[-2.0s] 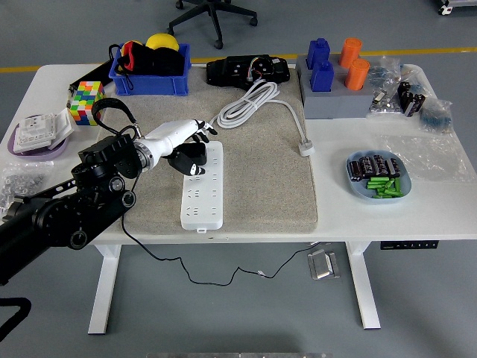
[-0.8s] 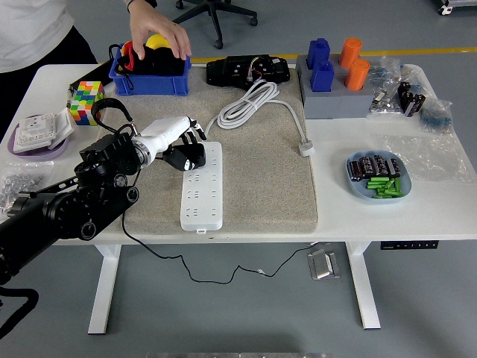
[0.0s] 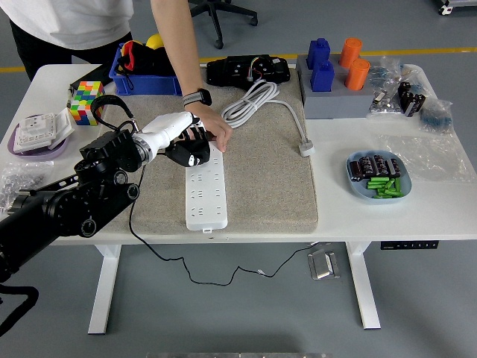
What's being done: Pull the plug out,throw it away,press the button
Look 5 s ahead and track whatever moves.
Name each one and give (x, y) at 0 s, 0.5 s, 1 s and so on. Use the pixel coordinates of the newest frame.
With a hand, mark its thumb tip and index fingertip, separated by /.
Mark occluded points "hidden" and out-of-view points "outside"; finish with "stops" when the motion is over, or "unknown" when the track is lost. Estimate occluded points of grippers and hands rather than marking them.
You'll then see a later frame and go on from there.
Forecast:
black power adapter plug: (193, 148) (167, 131) (139, 146) (139, 154) (139, 154) (139, 154) hidden hidden hidden hidden hidden
left robot hand: (198, 162)/(206, 139) (182, 139)/(189, 118) (151, 153)/(156, 131) (153, 158)/(155, 126) (174, 151)/(175, 102) (198, 141)/(205, 107) (198, 141)/(210, 135) (198, 146)/(210, 144) (197, 149)/(208, 148) (196, 150)/(207, 151) (195, 151)/(206, 152)

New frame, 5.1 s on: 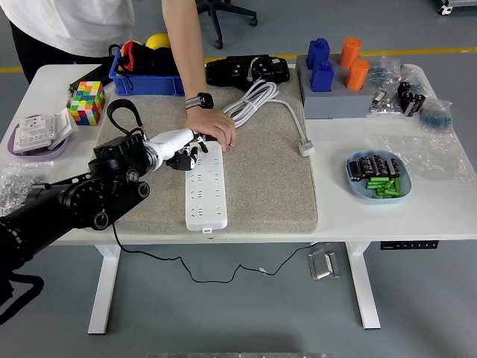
left robot hand: (195, 151)/(206, 152) (192, 148)/(203, 151) (192, 146)/(203, 146) (186, 136)/(198, 133) (153, 112)/(164, 105) (104, 102)/(98, 75) (80, 97)/(58, 57) (71, 82)/(42, 43) (73, 80)/(43, 43) (75, 84)/(46, 48) (74, 84)/(45, 50)
human hand: (184, 151)/(224, 150) (184, 151)/(224, 151) (184, 151)/(224, 151) (180, 141)/(220, 141) (162, 101)/(202, 104) outside outside outside outside outside outside

